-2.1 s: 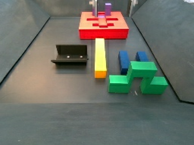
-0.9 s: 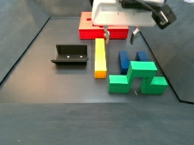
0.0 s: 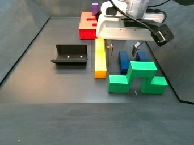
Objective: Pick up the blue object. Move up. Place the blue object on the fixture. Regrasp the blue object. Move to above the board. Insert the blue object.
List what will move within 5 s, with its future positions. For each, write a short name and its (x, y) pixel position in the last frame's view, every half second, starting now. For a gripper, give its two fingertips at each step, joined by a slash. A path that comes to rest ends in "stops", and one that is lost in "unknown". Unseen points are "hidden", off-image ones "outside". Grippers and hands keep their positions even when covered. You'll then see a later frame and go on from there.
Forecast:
blue U-shaped block: (135, 63) (135, 63) (135, 63) (135, 62) (136, 61) (137, 59) (134, 52) (131, 43) (119, 30) (109, 24) (100, 24)
gripper: (110, 54)/(131, 55) (111, 54)/(132, 55) (117, 55)/(126, 55) (117, 55)/(126, 55) (118, 53)/(127, 54) (118, 53)/(127, 53) (120, 42)/(130, 42) (112, 36)/(122, 36) (99, 18)/(110, 18) (91, 13)/(102, 14) (82, 11)/(93, 12)

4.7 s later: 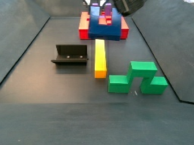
blue U-shaped block: (105, 24) (97, 24) (89, 25) (82, 26) (75, 28) (74, 34) (72, 40) (71, 44) (71, 45) stops
gripper: (88, 12)/(99, 13) (80, 11)/(91, 12) (71, 11)/(82, 12) (65, 12)/(76, 14) (58, 16)/(70, 17) (58, 24)/(69, 25) (57, 30)/(68, 30) (54, 34)/(65, 35) (53, 36)/(63, 36) (47, 35)/(70, 37) (45, 37)/(68, 39)

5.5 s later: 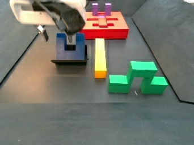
gripper: (46, 39)/(69, 41) (45, 36)/(67, 37) (46, 34)/(68, 36) (47, 32)/(69, 33) (48, 33)/(70, 34) (46, 34)/(68, 35) (48, 38)/(70, 39) (55, 39)/(65, 40) (56, 39)/(66, 39) (56, 38)/(66, 38) (54, 33)/(65, 33)

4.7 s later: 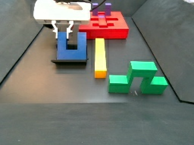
blue U-shaped block: (72, 46) hidden hidden hidden hidden hidden hidden hidden (106, 4) (103, 9) (103, 12)
gripper: (57, 39)/(67, 39) (50, 15)/(61, 15) outside outside outside outside outside outside outside (90, 3)/(98, 3) (90, 7)/(98, 7)

